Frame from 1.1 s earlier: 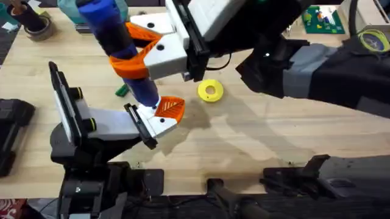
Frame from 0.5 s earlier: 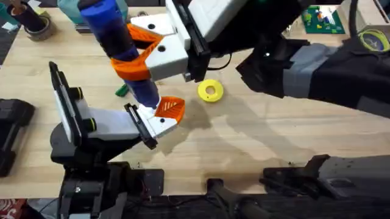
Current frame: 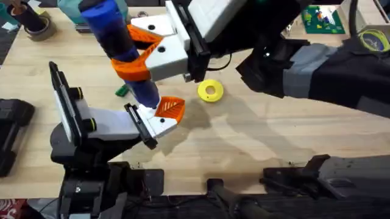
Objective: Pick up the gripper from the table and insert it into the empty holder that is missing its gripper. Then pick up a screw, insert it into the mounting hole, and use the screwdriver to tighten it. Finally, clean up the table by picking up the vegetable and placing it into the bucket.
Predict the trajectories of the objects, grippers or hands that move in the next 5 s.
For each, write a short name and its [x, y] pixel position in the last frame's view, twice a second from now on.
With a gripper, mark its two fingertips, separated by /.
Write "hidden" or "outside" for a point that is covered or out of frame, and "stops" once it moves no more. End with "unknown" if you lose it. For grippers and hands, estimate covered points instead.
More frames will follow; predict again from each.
blue electric screwdriver: [122, 52] [122, 52] [146, 42] [186, 26] [228, 31] [264, 50] [263, 75] stops
left gripper: [183, 100]/[185, 102] [183, 100]/[185, 102] [183, 100]/[185, 102] [183, 100]/[185, 102] [183, 100]/[185, 102] [183, 100]/[185, 102] [182, 98]/[186, 104] [174, 88]/[192, 111] [160, 75]/[184, 99] [143, 73]/[161, 92] [126, 72]/[138, 84]
right gripper: [112, 61]/[117, 33] [112, 61]/[117, 33] [131, 48]/[138, 25] [165, 25]/[172, 11] [213, 39]/[217, 22] [250, 59]/[252, 44] [253, 84]/[255, 65] [250, 87]/[250, 54] [246, 62]/[247, 57] [255, 63]/[256, 58] [264, 64]/[265, 60]

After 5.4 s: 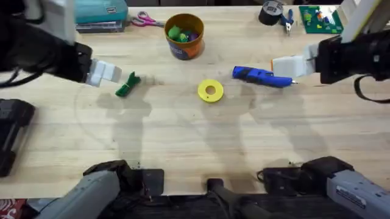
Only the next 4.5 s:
green toy vegetable: [127, 85] [127, 85] [127, 85] [127, 85] [127, 85] [127, 84] [127, 34] [172, 18] [188, 31] [190, 32]
left gripper: [112, 71]/[119, 78] [120, 78]/[131, 87] [124, 82]/[136, 92] [125, 81]/[137, 92] [125, 81]/[138, 92] [126, 82]/[132, 88] [125, 33]/[130, 36] [169, 16]/[176, 19] [183, 24]/[192, 27] [177, 11]/[192, 15]

